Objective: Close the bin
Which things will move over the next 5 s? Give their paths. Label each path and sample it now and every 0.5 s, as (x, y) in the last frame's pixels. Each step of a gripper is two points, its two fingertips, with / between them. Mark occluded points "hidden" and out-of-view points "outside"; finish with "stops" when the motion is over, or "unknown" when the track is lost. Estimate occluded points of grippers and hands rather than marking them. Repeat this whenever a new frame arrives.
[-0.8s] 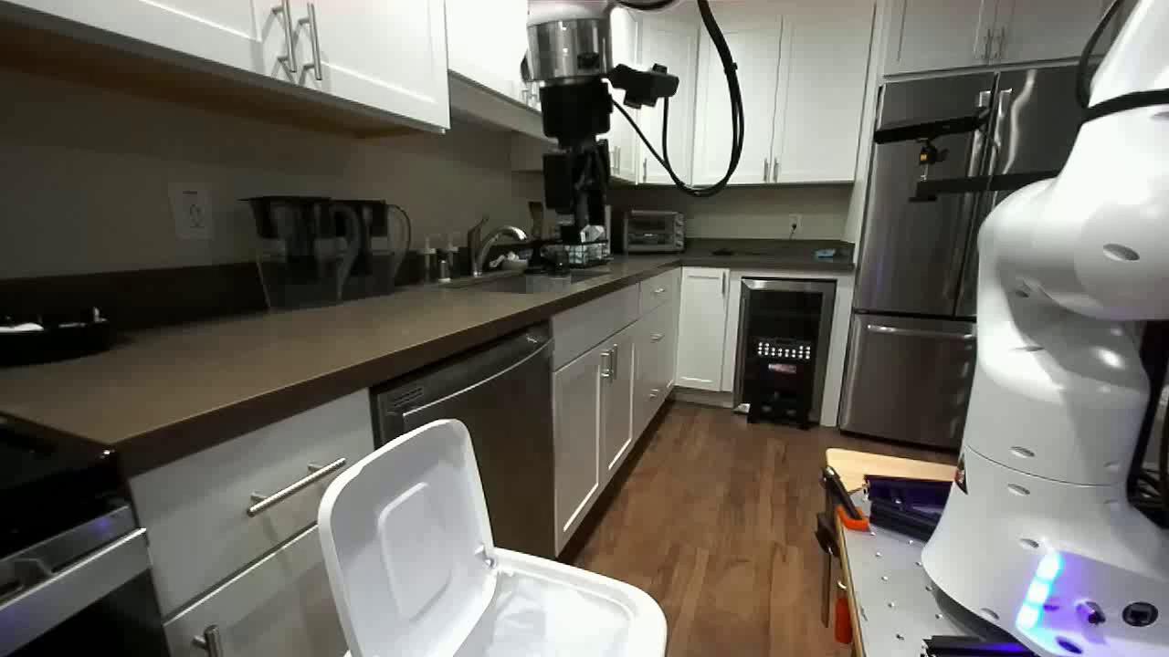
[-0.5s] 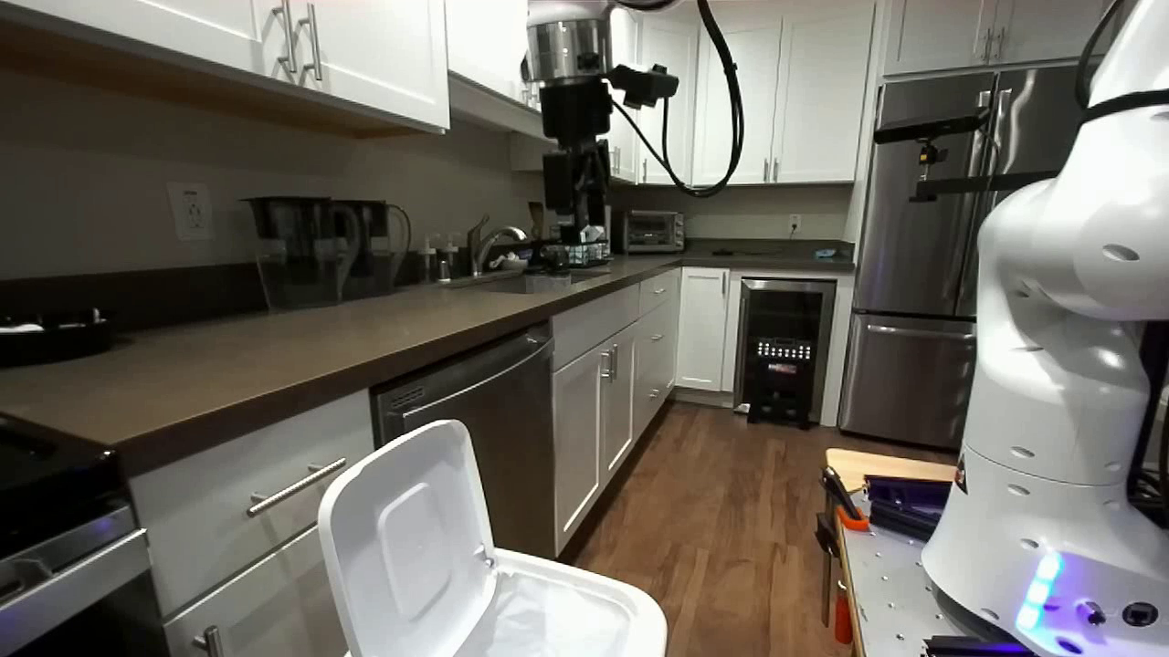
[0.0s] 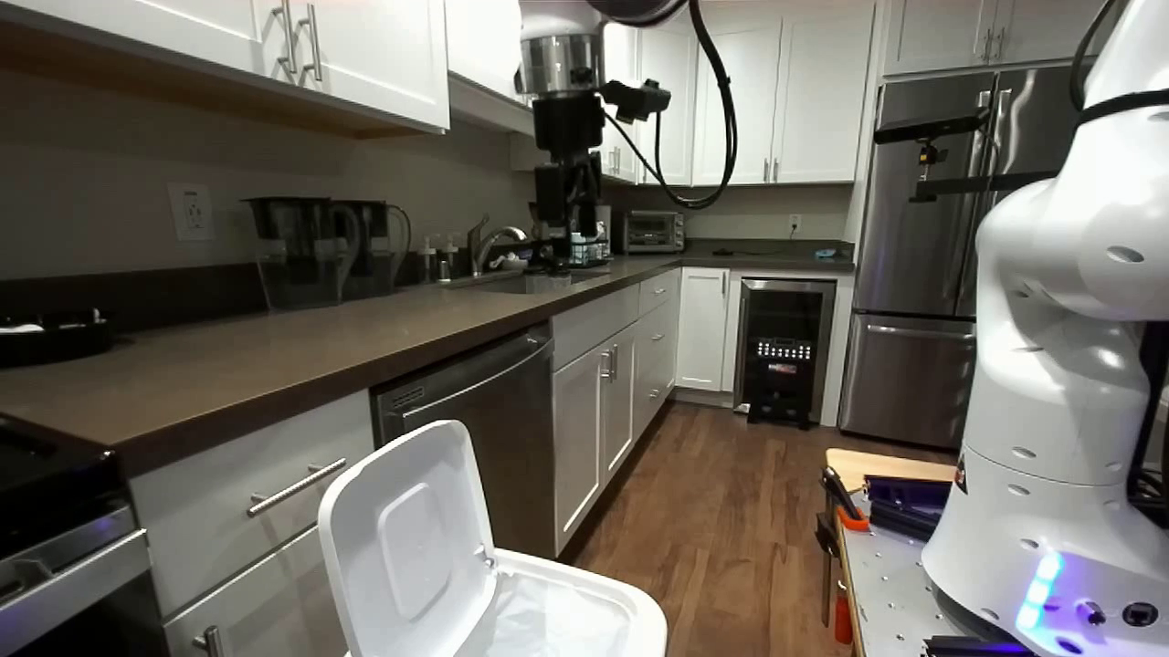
white bin lid: (411, 546) (411, 546) (411, 546) (411, 546) (411, 546) (408, 547) (414, 546) (427, 547) (465, 574) (503, 609) (518, 632)
gripper: (589, 237)/(564, 256) (540, 300)/(510, 320) (497, 383)/(461, 404) (433, 419)/(391, 444) (407, 413)/(362, 436) (391, 438)/(365, 453) (383, 459)/(379, 461) (423, 472)/(420, 475) (497, 508)/(495, 511) (534, 587)/(531, 590) outside

